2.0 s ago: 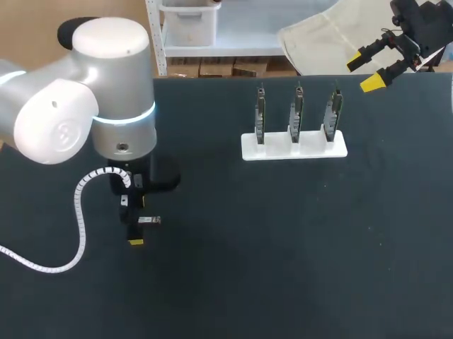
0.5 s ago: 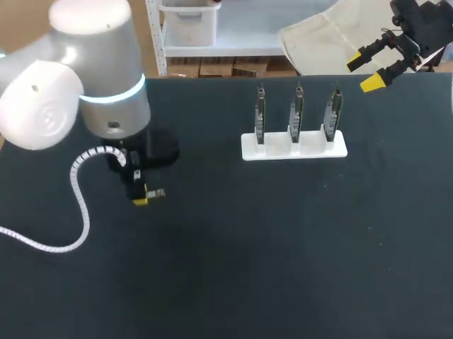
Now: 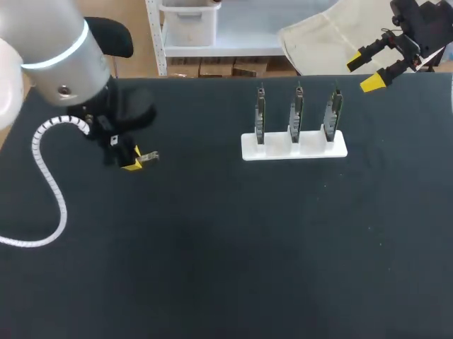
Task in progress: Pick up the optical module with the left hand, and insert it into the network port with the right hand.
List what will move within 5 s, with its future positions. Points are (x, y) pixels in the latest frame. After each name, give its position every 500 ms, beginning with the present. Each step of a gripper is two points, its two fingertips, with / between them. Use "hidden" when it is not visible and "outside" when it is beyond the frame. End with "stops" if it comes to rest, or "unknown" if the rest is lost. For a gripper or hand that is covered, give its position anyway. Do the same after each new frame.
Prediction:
small silver optical module: (147, 157) (146, 159) (178, 113) (210, 67) (224, 43) (248, 18) hidden hidden (314, 3) (321, 11) (333, 19)
robot's left gripper: (136, 161)/(136, 166) (135, 162)/(135, 167) (174, 104)/(174, 109) (217, 52)/(218, 57) (215, 54)/(216, 60) (247, 23)/(248, 29) (273, 6)/(274, 12) outside/(299, 2) (314, 8)/(314, 13) (319, 21)/(320, 26) (333, 32)/(334, 36)

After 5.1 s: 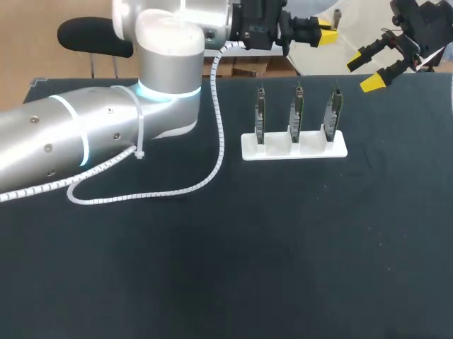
small silver optical module: (335, 20) (340, 26) (340, 37) (340, 45) (342, 50) (344, 53) (345, 54) (346, 56) (345, 58) stops
robot's left gripper: (334, 32)/(335, 36) (338, 38)/(339, 41) (338, 52)/(340, 56) (339, 55)/(340, 59) (341, 60)/(342, 64) (342, 63)/(343, 66) (343, 64)/(345, 67) (343, 67)/(345, 70) (342, 69)/(344, 72) stops

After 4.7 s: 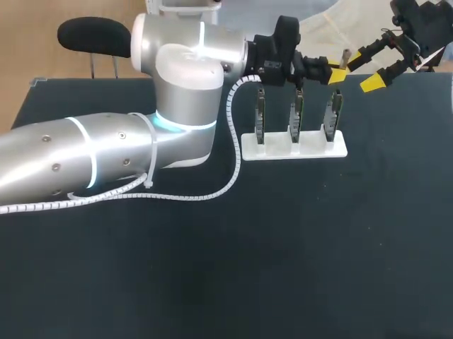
robot's left gripper: (342, 71)/(343, 74) (342, 71)/(343, 74) (342, 71)/(343, 74) (342, 71)/(343, 74) (342, 71)/(343, 74) (342, 71)/(343, 74) (342, 71)/(343, 74) (342, 71)/(344, 74) (341, 68)/(344, 76) (338, 61)/(348, 84) (338, 51)/(347, 78)
robot's right gripper: (361, 87)/(348, 69) (364, 72)/(353, 52) (365, 57)/(353, 35) (354, 61)/(343, 38) (349, 67)/(337, 44) (349, 67)/(338, 44) (350, 65)/(339, 43) (345, 57)/(342, 53) stops

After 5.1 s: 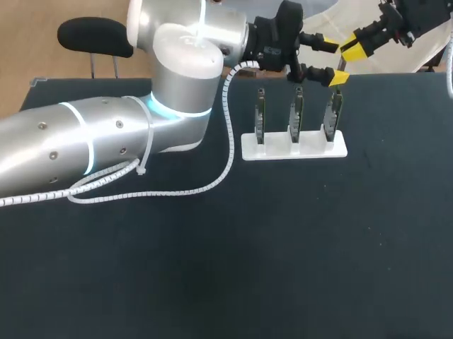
small silver optical module: (342, 64) (341, 64) (340, 65) (340, 65) (340, 65) (340, 66) (341, 69) (341, 73) (340, 74) (340, 76) (340, 79)
robot's left gripper: (336, 49)/(345, 76) (330, 57)/(338, 83) (327, 64)/(335, 90) (325, 69)/(333, 94) (325, 72)/(333, 96) stops
robot's right gripper: (343, 56)/(341, 53) (342, 55)/(340, 52) (342, 55)/(340, 52) (342, 55)/(340, 52) (342, 55)/(340, 52) (342, 56)/(340, 52) (342, 59)/(340, 56) (343, 64)/(341, 61) (341, 65)/(339, 61) (340, 66)/(338, 62) (341, 69)/(339, 65)

